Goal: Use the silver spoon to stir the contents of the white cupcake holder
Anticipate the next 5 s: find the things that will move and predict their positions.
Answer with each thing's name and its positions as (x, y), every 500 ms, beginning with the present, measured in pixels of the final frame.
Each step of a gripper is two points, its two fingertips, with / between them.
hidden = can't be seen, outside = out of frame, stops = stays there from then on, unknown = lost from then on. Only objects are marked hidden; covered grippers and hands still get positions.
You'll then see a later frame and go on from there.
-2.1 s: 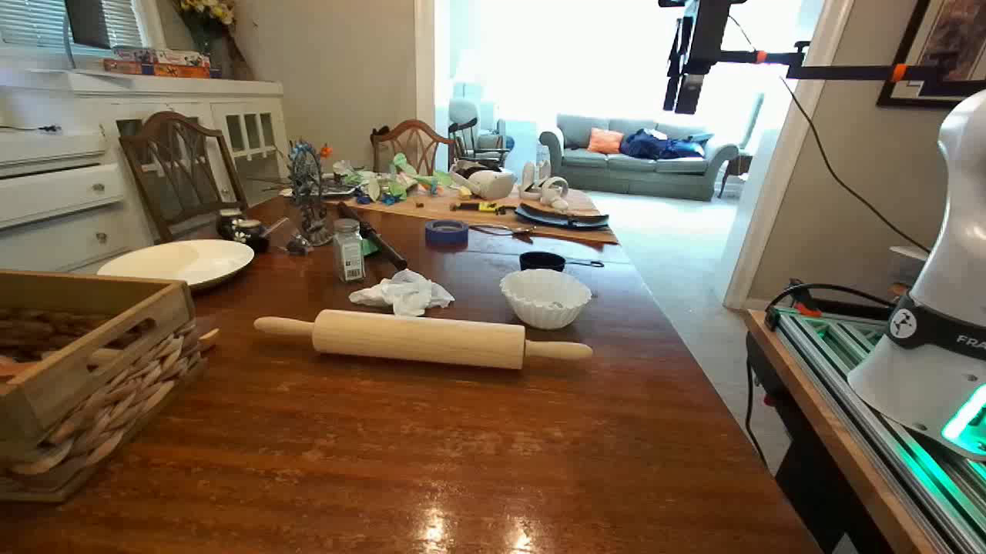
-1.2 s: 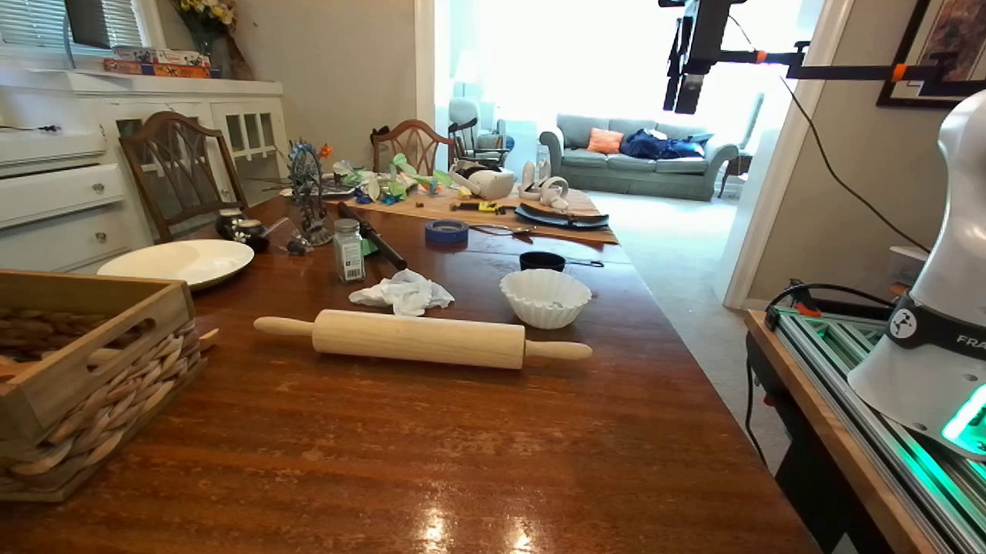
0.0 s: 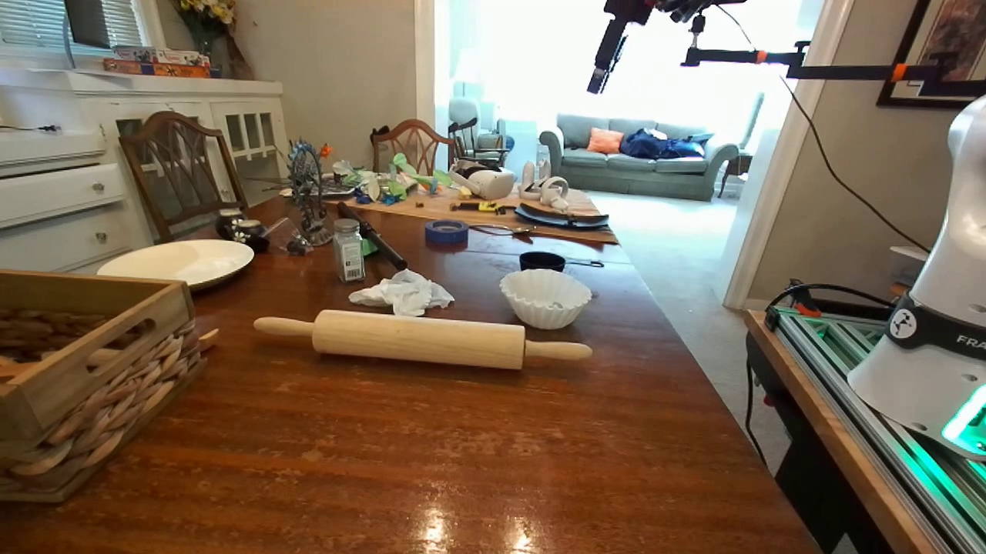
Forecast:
gripper: (596, 94)/(592, 95) (586, 133)/(577, 137) (582, 135)/(573, 139) (563, 139)/(558, 146) (544, 174)/(538, 182) (528, 191)/(523, 195) (517, 199)/(517, 199) (517, 198)/(517, 198) (517, 204)/(517, 204) (517, 217)/(517, 217) (516, 224)/(516, 225)

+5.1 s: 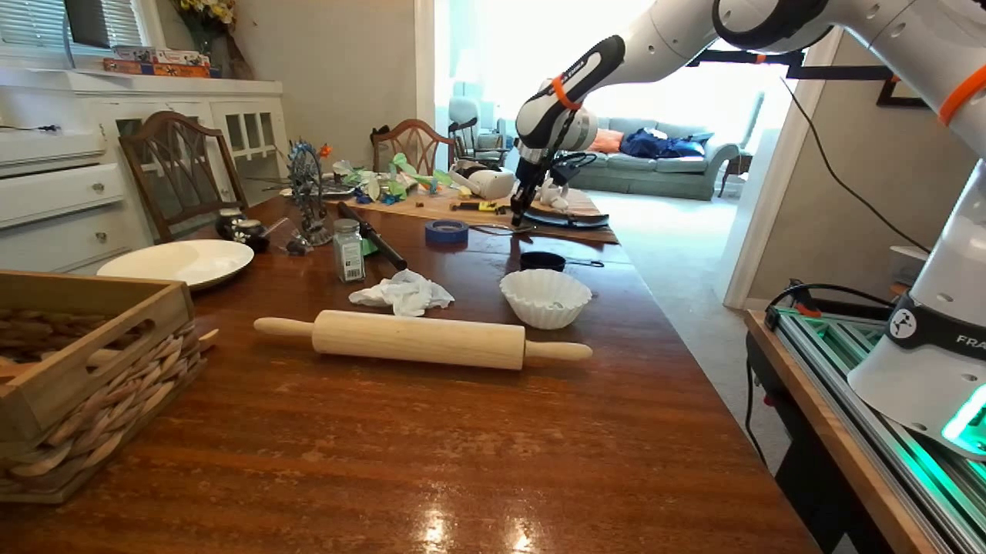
silver spoon: (505, 229) (505, 229) (506, 230) (509, 235) (513, 242) (523, 251) stops
gripper: (516, 225)/(516, 225) (515, 229)/(515, 229) (514, 231)/(514, 231) (514, 235)/(514, 236) (528, 246)/(528, 246) (542, 259)/(542, 259) (540, 260)/(540, 260) (539, 242)/(539, 242) (531, 231)/(531, 231) (514, 231)/(514, 231) (524, 228)/(507, 231)

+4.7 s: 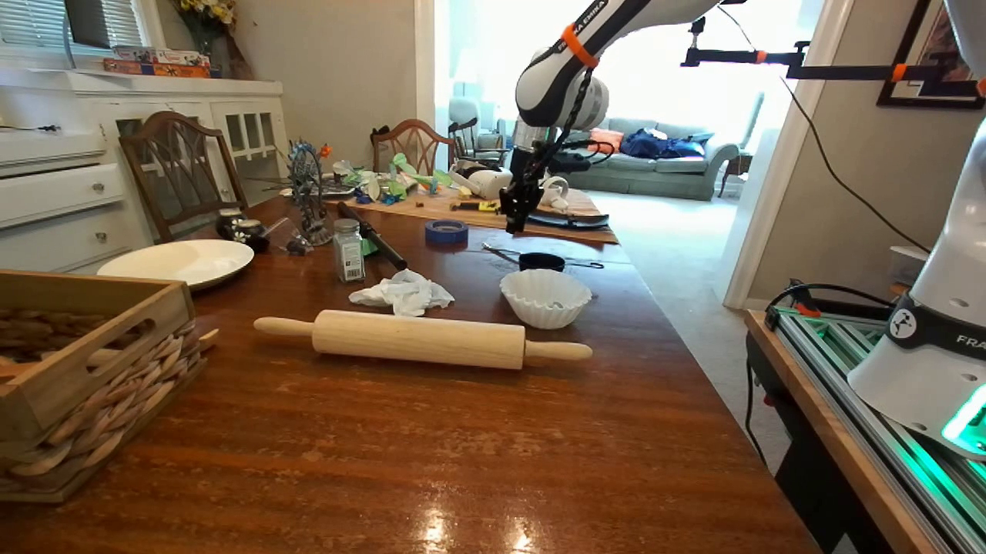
gripper: (518, 231)/(511, 233) (527, 227)/(500, 229) (529, 235)/(500, 239) (530, 236)/(500, 240) (531, 238)/(502, 243) (526, 246)/(508, 249) (527, 249)/(508, 253) (522, 256)/(515, 258) (520, 250)/(516, 251) (510, 237)/(506, 238) (497, 245)/(493, 246)

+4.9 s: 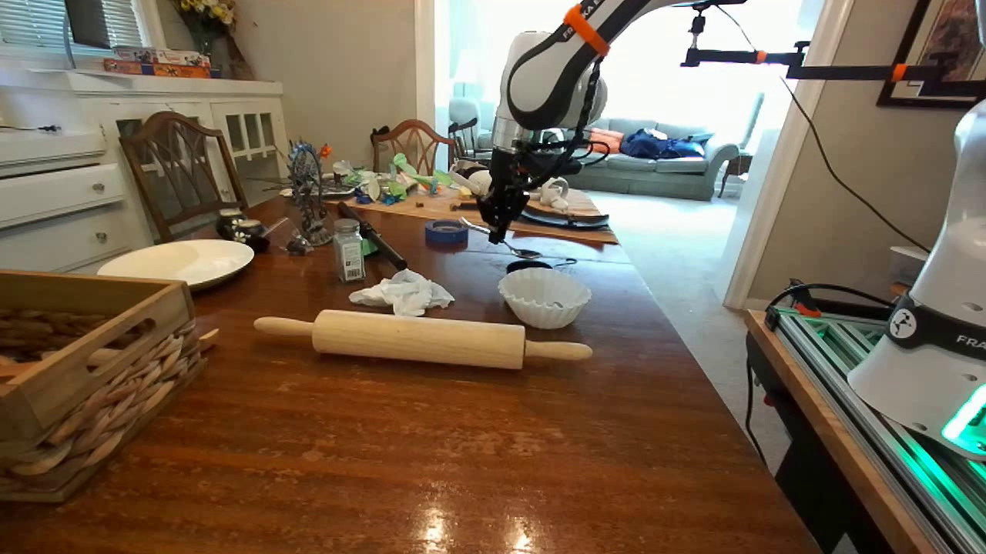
silver spoon: (504, 242) (501, 250) (498, 254) (497, 251) (500, 254) (503, 257) (507, 260) (511, 264) (510, 268) (491, 270) (476, 281)
gripper: (498, 242)/(494, 243) (496, 252)/(492, 254) (496, 254)/(492, 256) (489, 248)/(486, 250) (483, 250)/(479, 253) (488, 252)/(485, 254) (501, 257)/(498, 259) (508, 263)/(505, 266) (506, 270)/(503, 273) (488, 269)/(485, 273) (476, 284)/(473, 288)

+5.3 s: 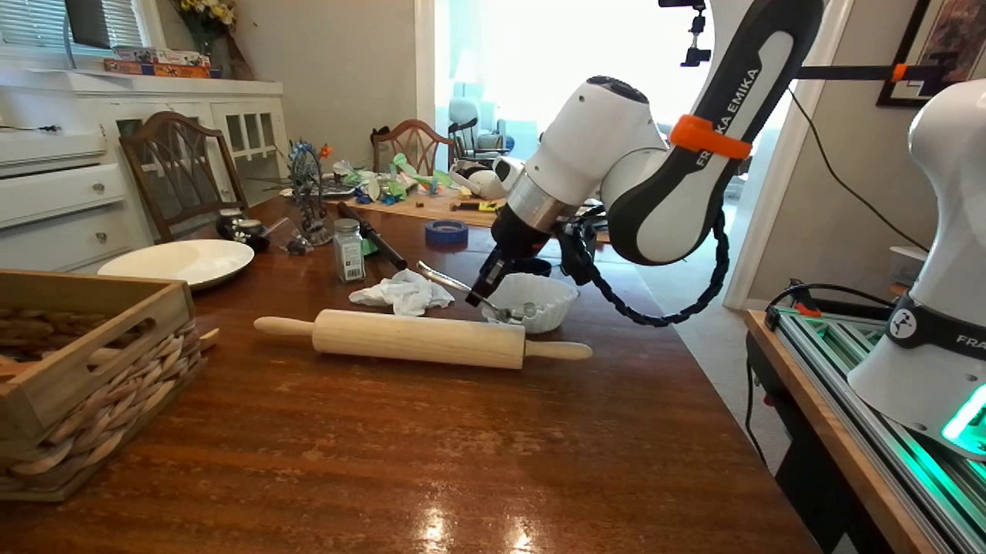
silver spoon: (471, 295) (493, 294) (510, 292) (516, 275) (522, 258) (524, 254) (524, 258) (525, 263) (529, 274) (519, 275) (501, 268)
white cupcake holder: (530, 303) (551, 306) (561, 309) stops
gripper: (473, 300)/(471, 304) (492, 298)/(490, 302) (504, 296)/(503, 301) (491, 266)/(490, 272) (518, 258)/(517, 263) (517, 256)/(516, 262) (511, 259)/(510, 264) (517, 264)/(515, 269) (526, 280)/(524, 285) (521, 270)/(519, 275) (496, 260)/(493, 265)

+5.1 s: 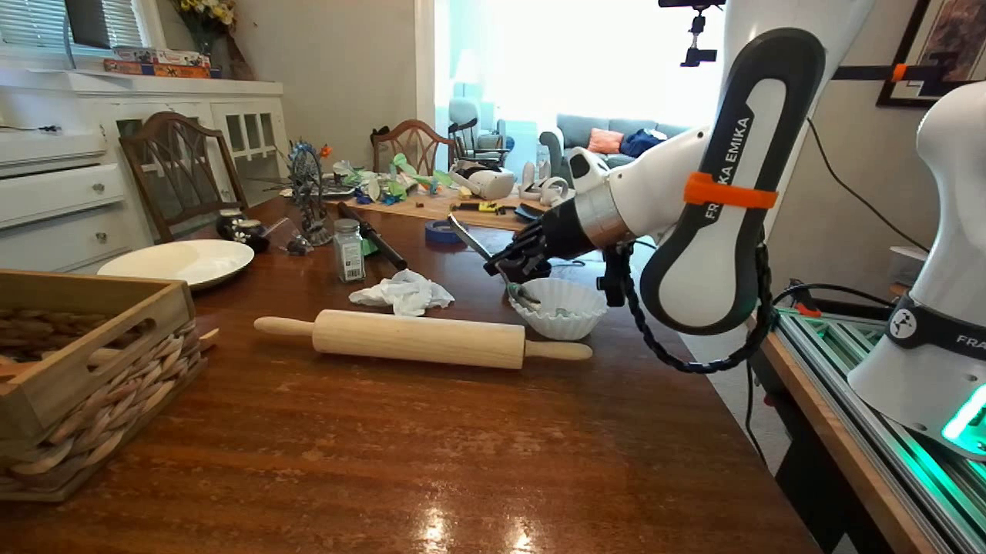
silver spoon: (496, 266) (510, 284) (524, 302) (518, 285) (512, 269) (510, 298) (524, 303) (533, 284) (528, 271) (528, 286) (527, 301)
white cupcake holder: (559, 309) (564, 313) (569, 317) (568, 316) (567, 315) (563, 319) (573, 317) (576, 312) (575, 311) (579, 312) (583, 314)
wooden rolling pin: (421, 339) (416, 351) (411, 363) (409, 367) stops
gripper: (489, 266)/(487, 271) (484, 307)/(482, 313) (516, 305)/(514, 310) (518, 277)/(517, 282) (502, 269)/(500, 274) (497, 303)/(495, 308) (517, 308)/(517, 313) (525, 286)/(523, 290) (521, 273)/(519, 278) (503, 292)/(502, 297) (524, 314)/(523, 319)

